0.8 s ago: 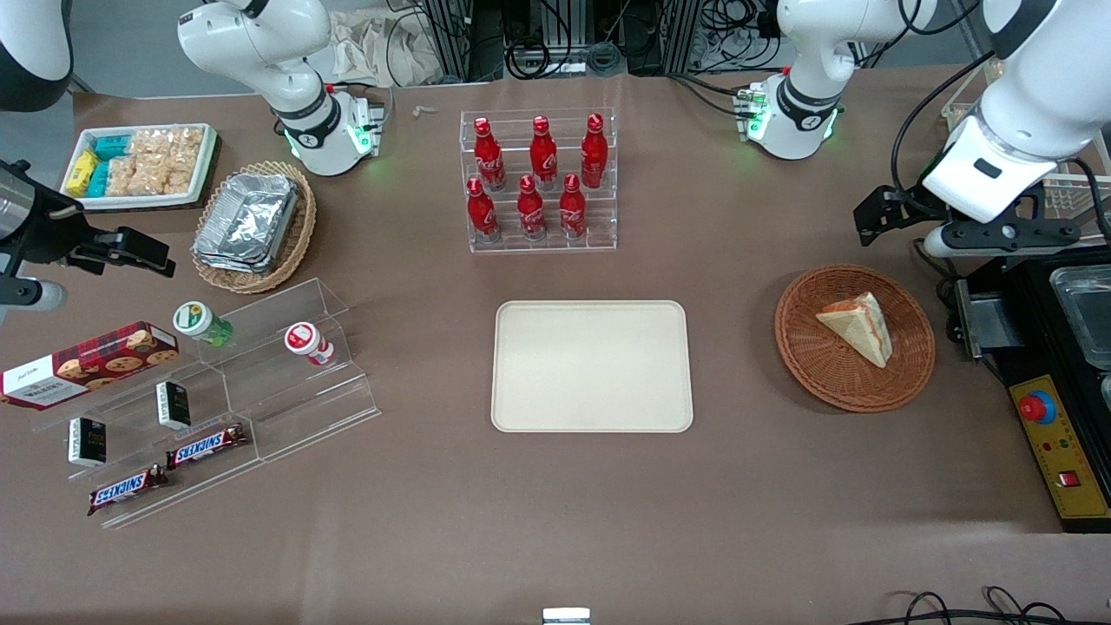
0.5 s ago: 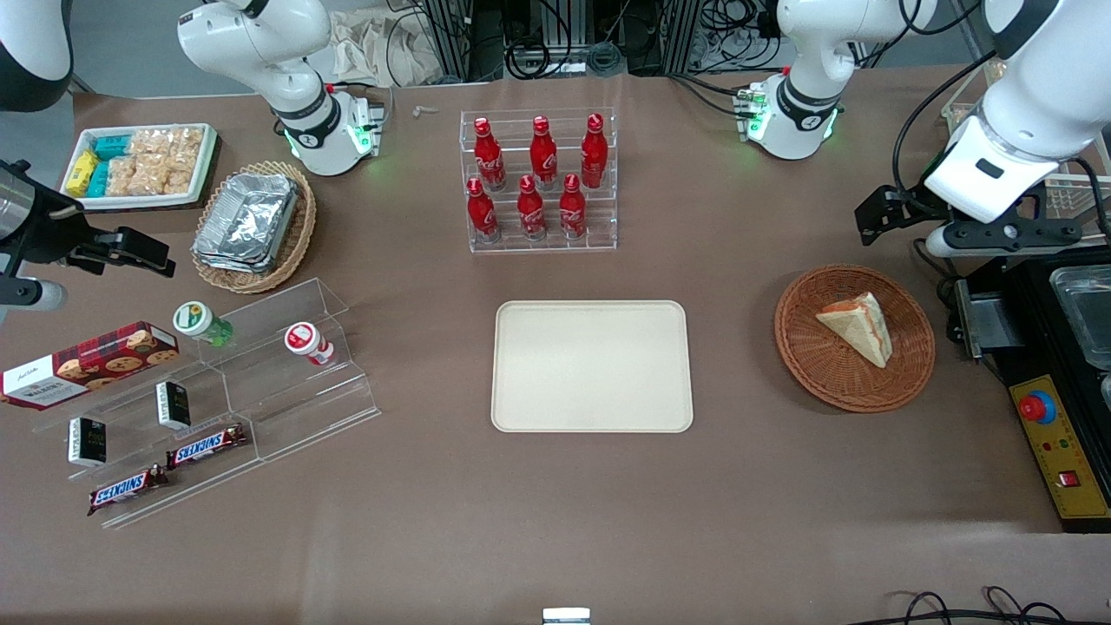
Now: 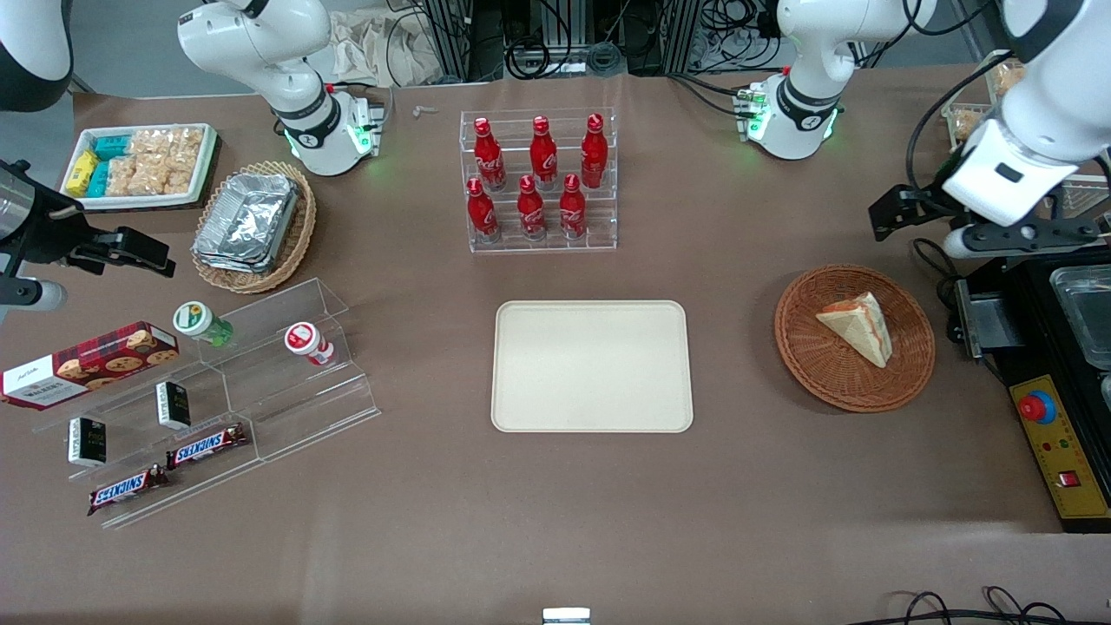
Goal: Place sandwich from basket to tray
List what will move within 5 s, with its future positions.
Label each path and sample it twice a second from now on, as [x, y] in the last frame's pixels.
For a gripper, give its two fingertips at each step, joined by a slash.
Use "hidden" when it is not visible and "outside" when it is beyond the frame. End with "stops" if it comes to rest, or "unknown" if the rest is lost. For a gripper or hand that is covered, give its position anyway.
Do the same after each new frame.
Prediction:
triangular sandwich: [859, 326] [859, 326] [859, 326] [859, 326] [859, 326] [859, 326] [859, 326] [859, 326] [863, 325] [883, 306] [822, 288]
gripper: [878, 236]/[947, 231] [947, 240]/[1009, 223] [915, 269]/[965, 244] [885, 293]/[923, 263] [868, 318]/[901, 286] [850, 332]/[880, 299] [853, 332]/[881, 298] [845, 334]/[872, 302] [851, 328]/[864, 314] [873, 299]/[883, 289] [812, 274]/[823, 268]

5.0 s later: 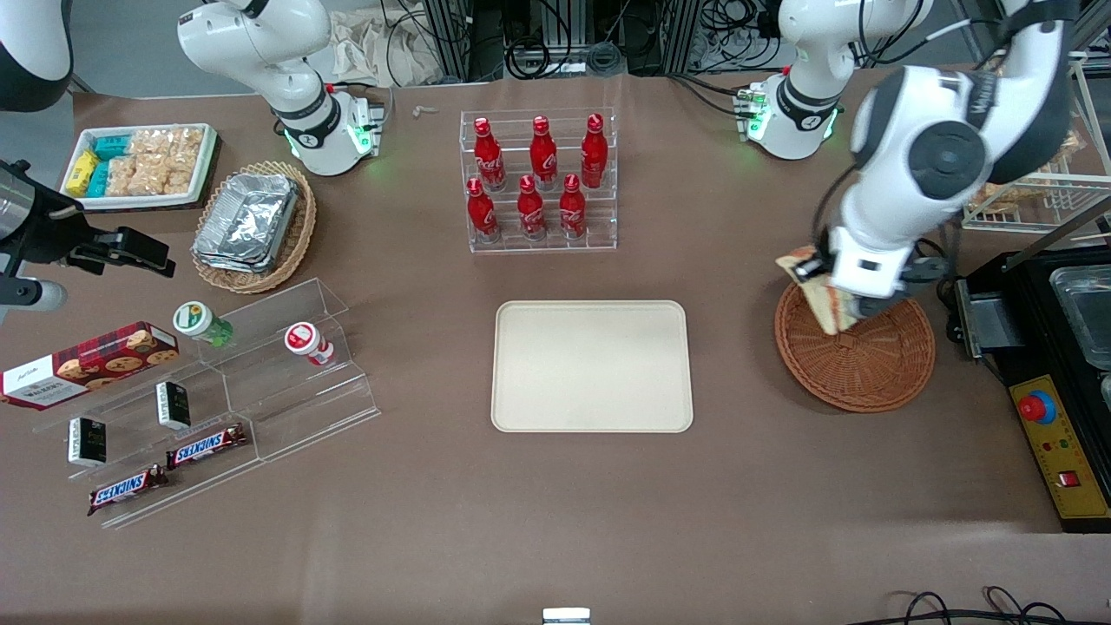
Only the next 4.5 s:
triangular sandwich: [821, 288] [713, 304] [683, 336] [676, 348] [671, 355] stops
gripper: [811, 274]/[821, 268] [701, 278]/[712, 276] [675, 314]/[686, 313] [674, 337]/[684, 337] [668, 341]/[679, 341] [651, 348]/[693, 346] [677, 338]/[731, 331] [779, 308]/[839, 304] [874, 284]/[937, 276] [888, 263]/[953, 256]

